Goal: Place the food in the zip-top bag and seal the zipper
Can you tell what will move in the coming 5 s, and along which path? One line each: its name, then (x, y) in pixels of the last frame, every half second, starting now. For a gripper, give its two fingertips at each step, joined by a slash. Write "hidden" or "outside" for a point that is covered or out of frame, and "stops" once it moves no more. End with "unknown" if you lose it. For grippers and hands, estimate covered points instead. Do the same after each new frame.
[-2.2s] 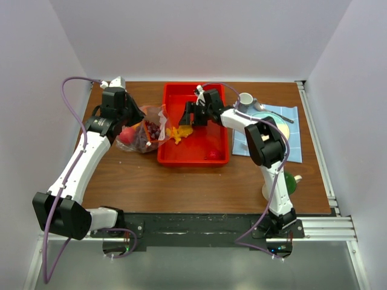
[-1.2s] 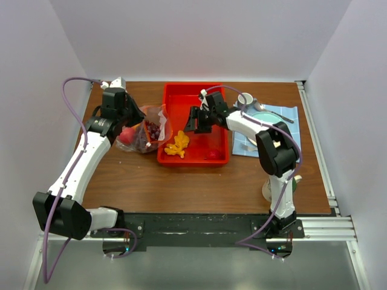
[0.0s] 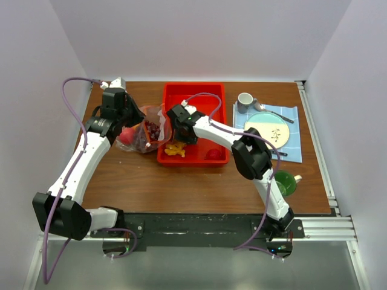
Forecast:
yellow ginger-shaped toy food: (176, 147) (184, 144) (189, 131) (175, 131) (161, 136) (157, 132) (160, 127) (159, 129) (156, 132) stops
bunch of purple grapes: (149, 133) (149, 133) (149, 133) (149, 133) (148, 134) (147, 136) (147, 138) stops
robot's left gripper: (144, 115)/(144, 115) (145, 115)/(145, 115) (144, 115)/(144, 115) (145, 115)/(145, 115) (145, 115)/(145, 115) (144, 119)/(144, 119) (147, 122)/(147, 122) (149, 121)/(149, 121) stops
robot's right gripper: (173, 140)/(188, 142) (183, 142)/(194, 142) (189, 122)/(201, 123) (171, 129)/(182, 126) (155, 131)/(164, 127) (153, 128)/(162, 124) (155, 123)/(165, 120) (157, 122)/(168, 122) (152, 121)/(169, 122) (161, 118)/(177, 117) (195, 142)/(212, 139)

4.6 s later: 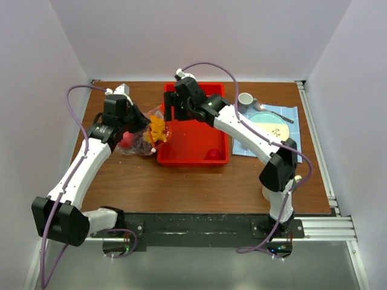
dark red round fruit: (213, 155) (213, 155) (213, 155) (212, 155) (207, 153) (195, 141) (179, 122) (167, 120) (157, 124) (156, 120) (156, 118)
robot's right gripper: (166, 116)/(183, 114) (201, 148)/(219, 144) (205, 153)/(222, 149) (203, 157)/(218, 154) (197, 153)/(211, 150) (199, 152)/(208, 150) (180, 126)/(191, 125) (155, 118)/(165, 119) (151, 122)/(160, 122) (147, 123)/(164, 123) (150, 124)/(164, 124)

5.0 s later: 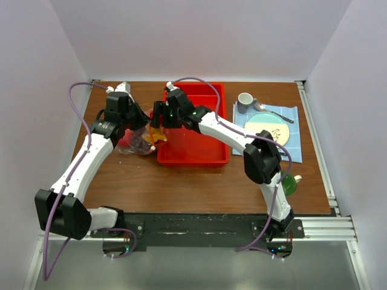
clear zip-top bag with orange zipper: (142, 133) (143, 132) (143, 132) (143, 132) (142, 128) (140, 125) (135, 126) (139, 127) (142, 131) (145, 133) (147, 132)
yellow ginger-shaped toy food: (154, 134) (155, 134) (155, 134) (155, 134) (146, 131) (136, 128) (136, 129) (140, 129) (144, 129) stops
dark red round fruit: (156, 118) (156, 118) (156, 118) (155, 118) (147, 114) (137, 110) (131, 116) (132, 120) hidden hidden hidden
pinkish red apple: (124, 138) (124, 138) (124, 138) (124, 138) (129, 140) (133, 142) (128, 147) (130, 145) (128, 143) (126, 141) (127, 139)
robot's left gripper: (150, 119)/(150, 119) (150, 119)/(150, 119) (150, 119)/(150, 119) (149, 119)/(149, 119) (132, 118)/(132, 118) (128, 117)/(128, 117) (131, 119)/(131, 119) (136, 115)/(136, 115) (150, 120)/(151, 120) (146, 122)/(154, 118) (142, 148)/(147, 145)
robot's right gripper: (151, 125)/(165, 125) (164, 126)/(170, 125) (167, 129)/(174, 129) (168, 131)/(168, 131) (154, 118)/(154, 118) (145, 113)/(145, 113) (144, 117)/(144, 117) (154, 115)/(154, 115) (159, 119)/(167, 119) (168, 139)/(178, 139) (158, 151)/(166, 152)

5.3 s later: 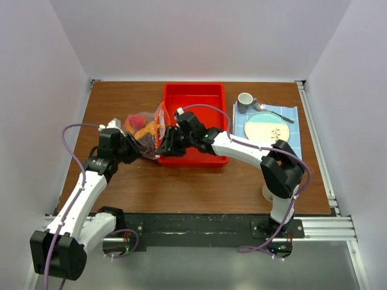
clear zip-top bag with orange zipper: (148, 131) (147, 132) (147, 132) (147, 131) (148, 128) (145, 125) (144, 126) (143, 126) stops
bunch of purple grapes: (148, 143) (147, 143) (147, 143) (148, 142) (149, 140) (151, 136) hidden (149, 134) stops
robot's left gripper: (142, 152)/(147, 149) (144, 158)/(149, 154) (145, 160)/(152, 155) (151, 158)/(158, 155) (150, 157)/(156, 154) (154, 147)/(161, 146) (151, 137)/(159, 139) (157, 143)/(162, 146) (152, 141)/(157, 143) (153, 139)/(157, 141) (155, 140)/(155, 140)
robot's right gripper: (157, 153)/(163, 155) (155, 153)/(160, 155) (158, 156)/(158, 156) (162, 154)/(163, 154) (166, 153)/(167, 153) (164, 139)/(164, 139) (162, 137)/(163, 138) (161, 137)/(161, 138) (159, 137)/(160, 138) stops

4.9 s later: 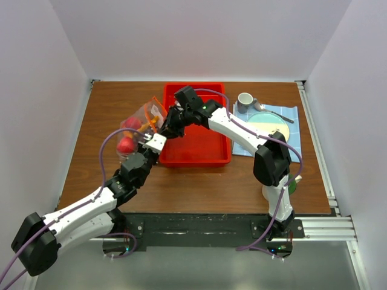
clear zip-top bag with orange zipper: (141, 127) (140, 129) (138, 130) (138, 130) (138, 130) (137, 130) (135, 129) (135, 129) (134, 128) (131, 129) (129, 133)
yellow ginger-shaped toy food: (143, 127) (144, 129) (142, 130) (141, 130) (141, 130) (139, 130) (136, 130) (135, 130) (134, 130) hidden (133, 128)
pinkish red apple: (126, 145) (125, 146) (123, 145) (122, 145) (122, 145) (121, 146) (120, 146) (120, 146) (119, 145) (119, 146) (115, 150)
bunch of purple grapes: (148, 135) hidden hidden hidden hidden hidden hidden hidden hidden hidden (137, 144)
robot's left gripper: (155, 140)/(155, 140) (154, 143)/(154, 143) (150, 146)/(150, 146) (148, 147)/(148, 147) (146, 147)/(146, 147) (143, 140)/(152, 142) (145, 138)/(151, 139) (144, 138)/(150, 139) (145, 138)/(145, 138) (141, 139)/(141, 139) (130, 145)/(130, 145)
robot's right gripper: (157, 138)/(157, 138) (155, 139)/(155, 140) (151, 139)/(151, 140) (149, 137)/(150, 137) (148, 133)/(149, 133) (149, 133)/(150, 134) (148, 133)/(149, 134) (148, 133)/(148, 133) (148, 133)/(148, 133) (146, 126)/(146, 126) (148, 113)/(148, 113)

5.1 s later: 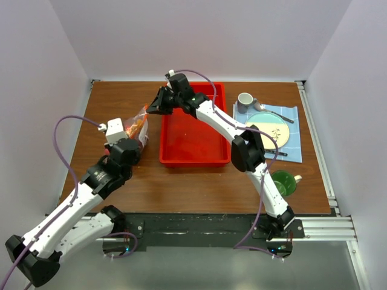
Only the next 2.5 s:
clear zip-top bag with orange zipper: (128, 134) (126, 140) (123, 144) (115, 148) (125, 148) (140, 149)
yellow ginger-shaped toy food: (133, 128) (124, 133) (119, 135) (109, 138) hidden (137, 143)
pinkish red apple: (114, 150) hidden hidden hidden hidden (126, 164)
bunch of purple grapes: (137, 144) (135, 147) (133, 151) (124, 153) (132, 153) (143, 152)
robot's left gripper: (128, 145)/(128, 145) (114, 145)/(114, 145) (109, 144)/(109, 144) (100, 141)/(100, 141) (120, 131)/(138, 122) (132, 126)/(152, 121)
robot's right gripper: (148, 111)/(149, 111) (144, 108)/(144, 108) (142, 108)/(143, 108) (158, 94)/(165, 98) (164, 82)/(178, 85) (184, 109)/(203, 110)

